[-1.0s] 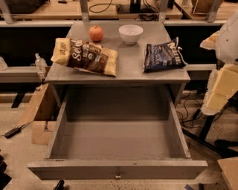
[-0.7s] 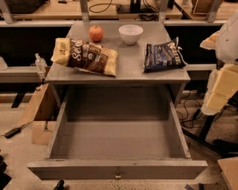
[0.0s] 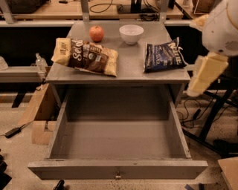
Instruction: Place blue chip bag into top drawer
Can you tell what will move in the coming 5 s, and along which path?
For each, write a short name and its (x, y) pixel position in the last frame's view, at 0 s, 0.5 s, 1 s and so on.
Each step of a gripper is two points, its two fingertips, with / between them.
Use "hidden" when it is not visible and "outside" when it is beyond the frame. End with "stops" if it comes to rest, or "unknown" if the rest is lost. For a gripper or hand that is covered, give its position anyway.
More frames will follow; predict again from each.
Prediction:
blue chip bag: (164, 56) (164, 56) (164, 56) (164, 56) (164, 56) (164, 56) (164, 56) (164, 55) (164, 53) (164, 52) (165, 49)
robot gripper: (190, 24)/(192, 94) (176, 3)/(179, 70) (169, 0)/(172, 64) (165, 6)/(167, 66) (162, 12)/(162, 67) (161, 19)/(160, 67) (160, 31)/(160, 68) (160, 41)/(160, 65) (161, 45)/(161, 59) (160, 48)/(160, 57) (161, 44)/(161, 53)

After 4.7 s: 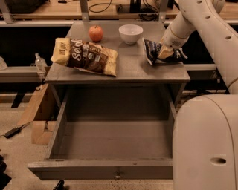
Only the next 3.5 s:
blue chip bag: (164, 52) (166, 48) (159, 61) (149, 82) (138, 104) (134, 133) (133, 137) (132, 144)
robot gripper: (160, 48)/(160, 57) (162, 42)/(162, 52) (156, 54)/(156, 64) (145, 76)/(146, 86) (135, 97)/(136, 108) (130, 128)/(131, 137) (129, 132)/(131, 141) (129, 129)/(130, 146)

